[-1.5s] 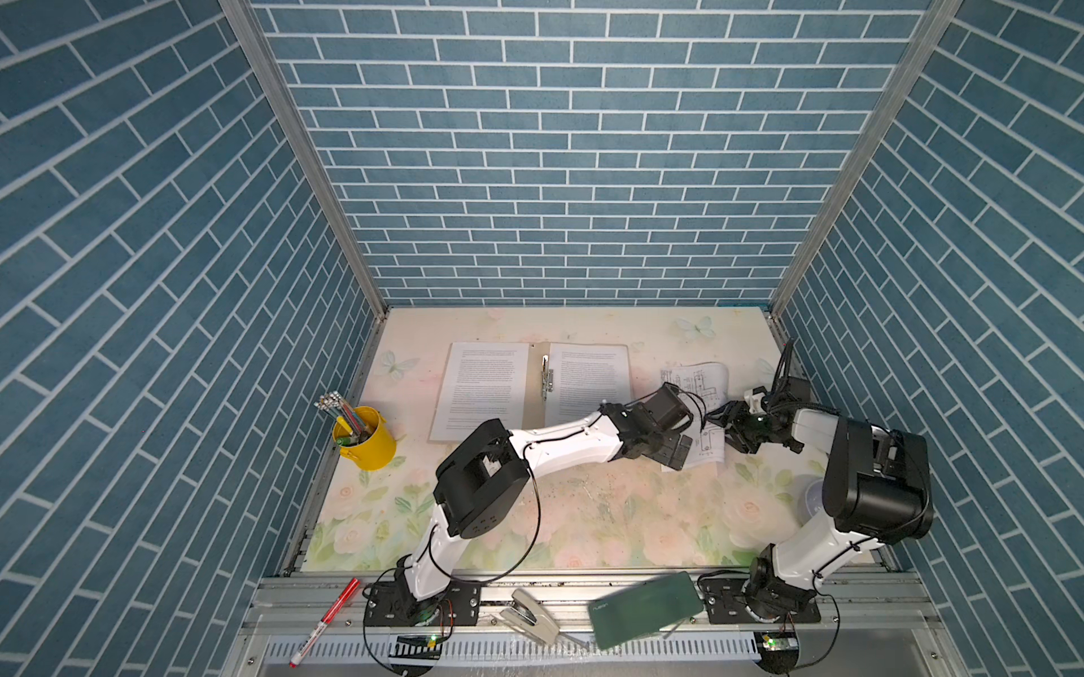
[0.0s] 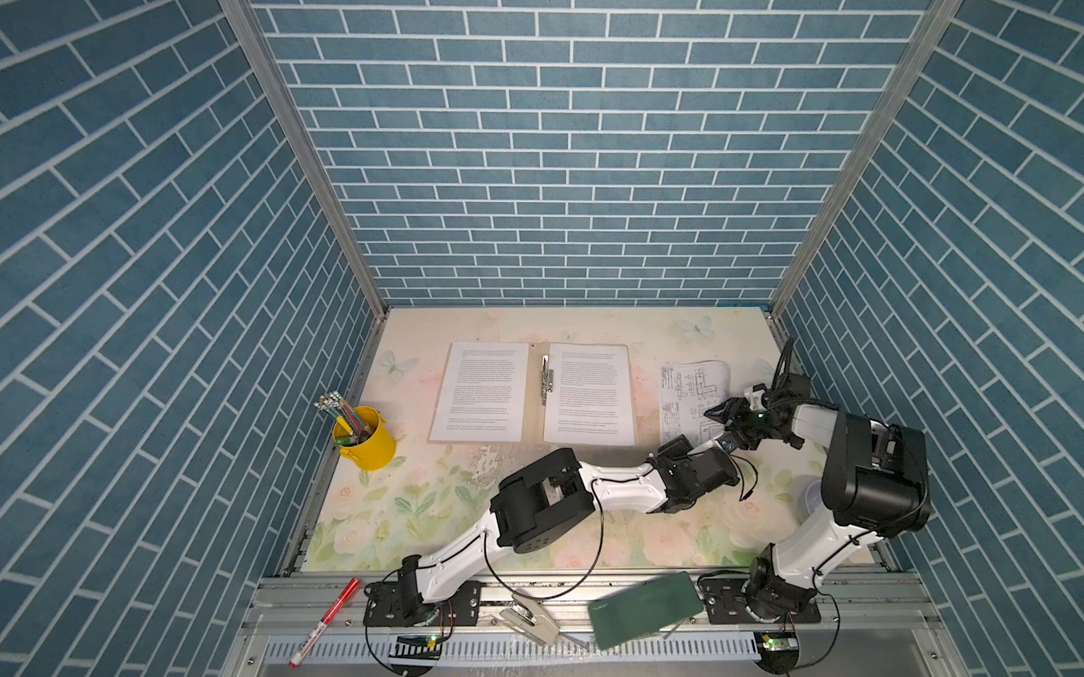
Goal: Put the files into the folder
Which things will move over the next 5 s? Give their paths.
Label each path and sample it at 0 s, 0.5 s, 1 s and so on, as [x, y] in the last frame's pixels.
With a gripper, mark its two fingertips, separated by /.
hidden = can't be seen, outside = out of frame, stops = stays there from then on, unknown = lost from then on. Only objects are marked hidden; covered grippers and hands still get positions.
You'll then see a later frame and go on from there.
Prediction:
white sheet with technical drawing: [693, 411] [694, 411] [699, 412] [704, 412] [710, 413] [710, 413] [711, 411] [697, 387] [635, 341] [595, 347] [595, 390]
robot's left gripper: [680, 439]/[697, 462] [688, 445]/[695, 453] [690, 446]/[695, 452] [697, 447]/[702, 453] [699, 449]/[705, 456] [700, 448]/[707, 458] [685, 425]/[713, 463] [588, 369]/[629, 388] [499, 369]/[537, 362] [514, 382]/[543, 370] [521, 384]/[548, 371]
robot's right gripper: [706, 415]/[717, 431] [707, 416]/[719, 435] [726, 414]/[742, 441] [734, 406]/[743, 429] [735, 405]/[738, 414] [736, 408]/[736, 408] [737, 411]/[737, 412] [709, 364]/[709, 364] [611, 304]/[611, 304] [614, 335]/[615, 335] [623, 366]/[623, 366]

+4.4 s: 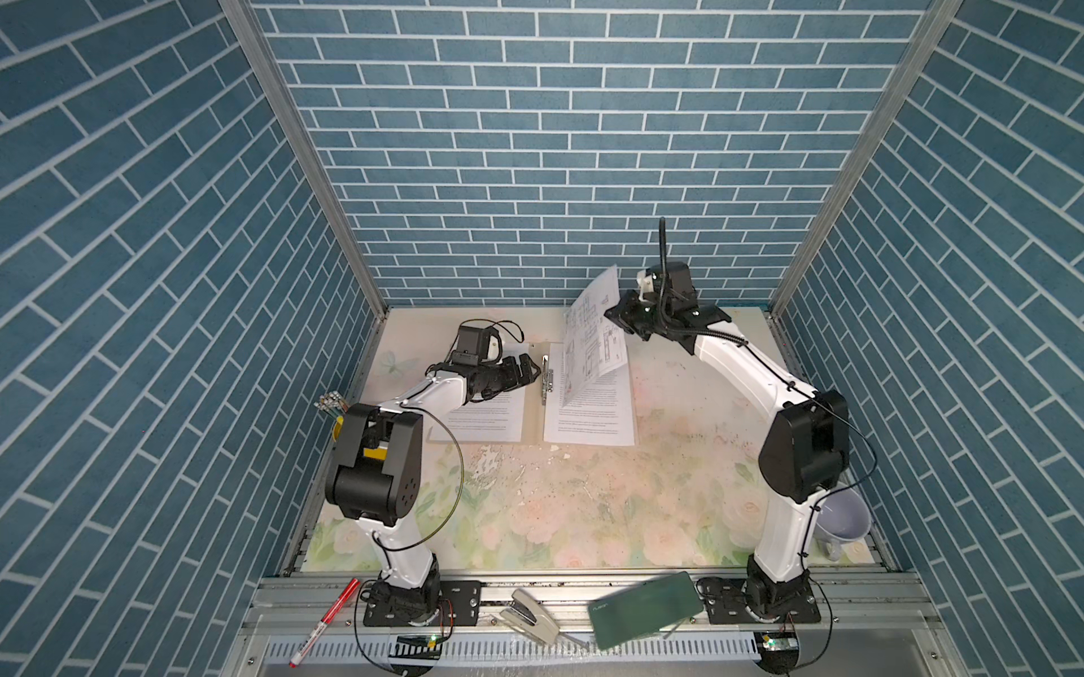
white sheet with technical drawing: [594, 337] [596, 389] [591, 390] [589, 391] [589, 391] [589, 391] [589, 392] [594, 393] [616, 389] stops
beige clip folder: [534, 393] [534, 393] [534, 393] [534, 393] [534, 393] [534, 393] [534, 393] [539, 393] [562, 394] stops
robot's left gripper: [509, 383]/[540, 371] [520, 384]/[548, 371] [522, 387]/[550, 374] [525, 388]/[552, 375] [528, 387]/[554, 374] [529, 388]/[555, 374] [535, 394]/[561, 380] [543, 395]/[568, 382] [567, 397]/[592, 385] [570, 393]/[595, 381] [563, 364]/[589, 353]
robot's right gripper: [605, 313]/[605, 314] [624, 369]/[624, 369] [614, 372]/[614, 372] [609, 373]/[609, 373] [609, 374]/[609, 375] [606, 377]/[620, 385] [626, 384]/[647, 394] [639, 385]/[662, 395] [657, 386]/[681, 396] [669, 388]/[694, 400] [670, 390]/[694, 401]

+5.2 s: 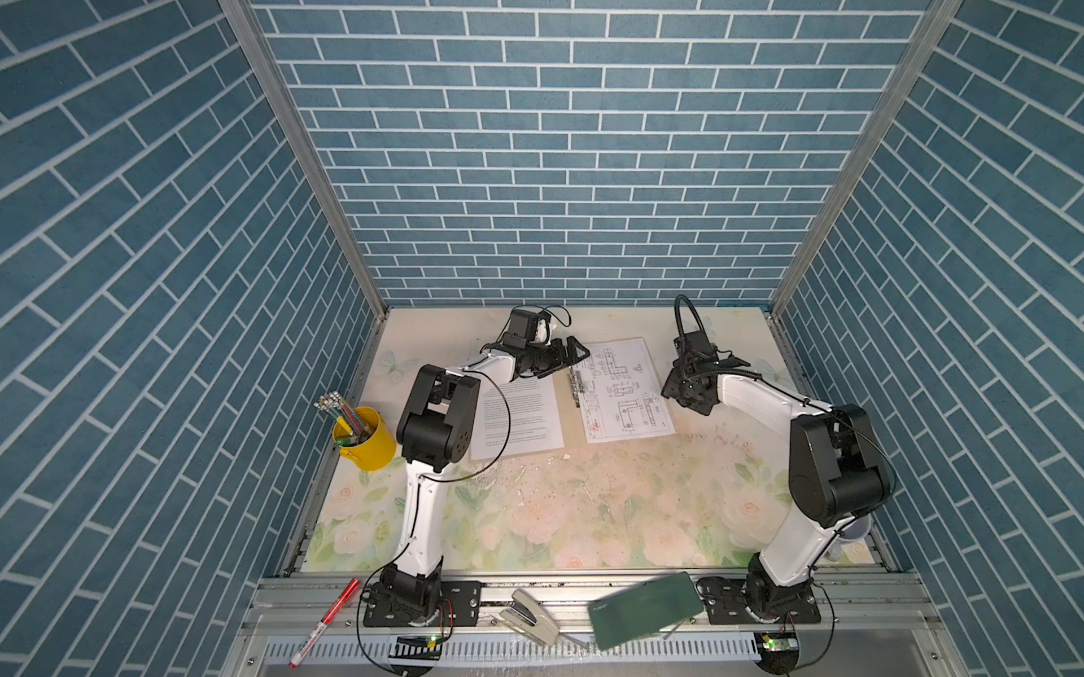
robot's left gripper: [563, 364]/[589, 353] [572, 357]/[595, 346] [580, 367]/[600, 355] [575, 365]/[598, 355] [561, 370]/[574, 362] [564, 376]/[570, 373] stops
robot's right gripper: [670, 390]/[695, 401] [669, 390]/[694, 401] [667, 389]/[691, 401] [665, 390]/[684, 400] [641, 380]/[654, 393] [615, 375]/[623, 386] [598, 374]/[603, 382] [594, 376]/[598, 384] [580, 382]/[586, 389] stops

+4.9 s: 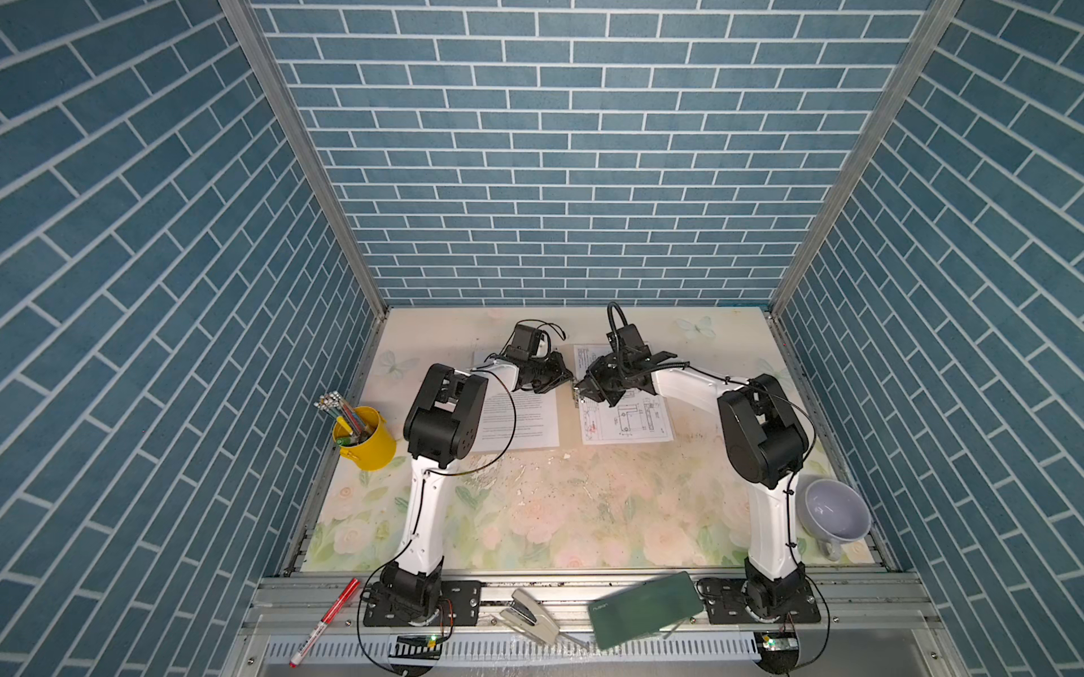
robot's right gripper: [575, 386]/[579, 392] [576, 387]/[578, 391] [575, 387]/[577, 390] [573, 388]/[574, 390] [575, 393]/[576, 394] [580, 400]/[580, 400] [584, 402]/[584, 402] [586, 407]/[586, 407] stops

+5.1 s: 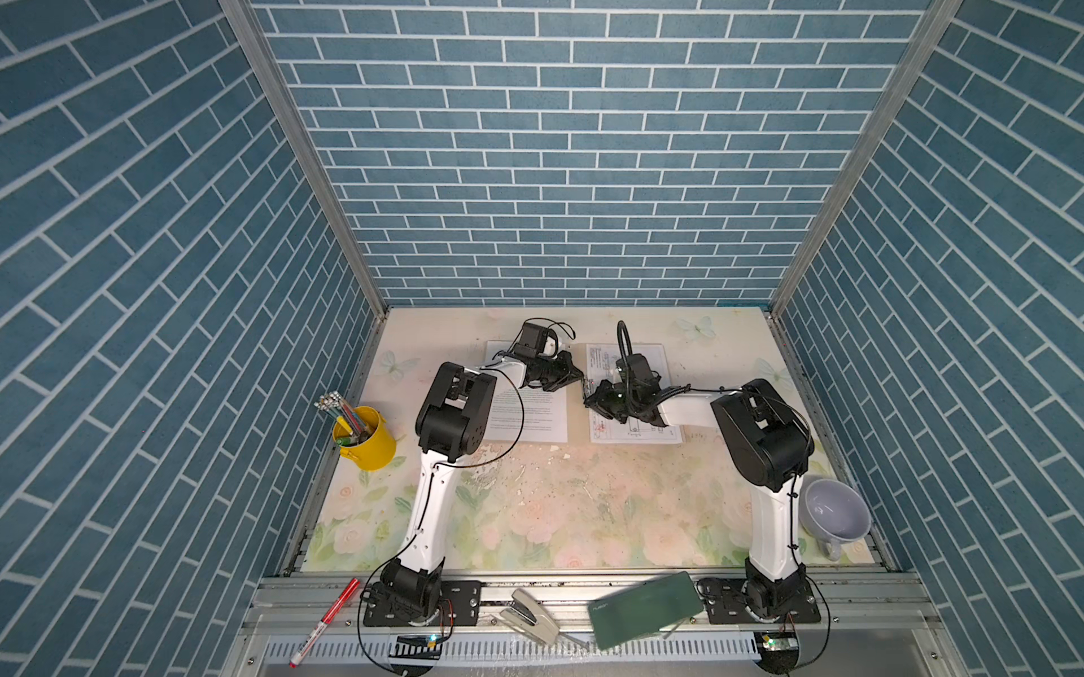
robot's left gripper: [581, 376]/[582, 375] [580, 375]/[581, 374] [580, 374]/[580, 373] [583, 376]/[584, 375] [583, 377]/[584, 376] [584, 377]/[585, 376] [584, 378]/[586, 376] [584, 369]/[594, 358] [563, 351]/[587, 336] [490, 374]/[521, 359] [460, 403]/[492, 385]
robot's right gripper: [590, 409]/[592, 411] [589, 407]/[591, 409] [588, 403]/[591, 406] [590, 398]/[597, 405] [588, 394]/[598, 406] [586, 392]/[597, 408] [588, 400]/[601, 417] [603, 372]/[622, 388] [649, 371]/[680, 389] [676, 387]/[708, 407] [680, 393]/[710, 412]

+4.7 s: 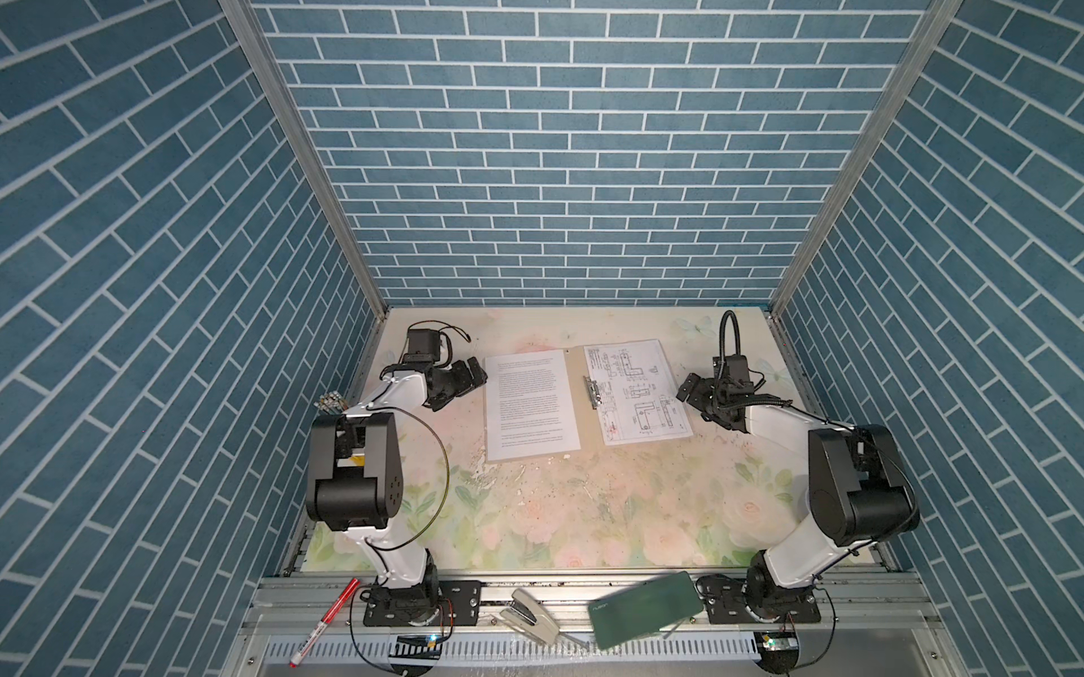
beige clip folder: [584, 398] [584, 398] [584, 398] [584, 398] [586, 398] [584, 396] [577, 393] [577, 388] [586, 384] [600, 382] [612, 382]
robot's left gripper: [456, 395]/[487, 376] [465, 412]/[496, 393] [474, 417]/[502, 398] [484, 418]/[510, 399] [491, 419]/[513, 396] [495, 415]/[513, 387] [496, 398]/[512, 371] [503, 383]/[523, 358] [522, 369]/[548, 348] [565, 357]/[597, 342] [591, 364]/[623, 353]
robot's right gripper: [682, 389]/[713, 409] [677, 390]/[705, 408] [672, 387]/[696, 404] [666, 385]/[687, 402] [665, 386]/[685, 402] [664, 386]/[683, 402] [656, 389]/[676, 404] [652, 390]/[672, 405] [649, 391]/[669, 406] [647, 395]/[668, 410] [702, 392]/[732, 413]

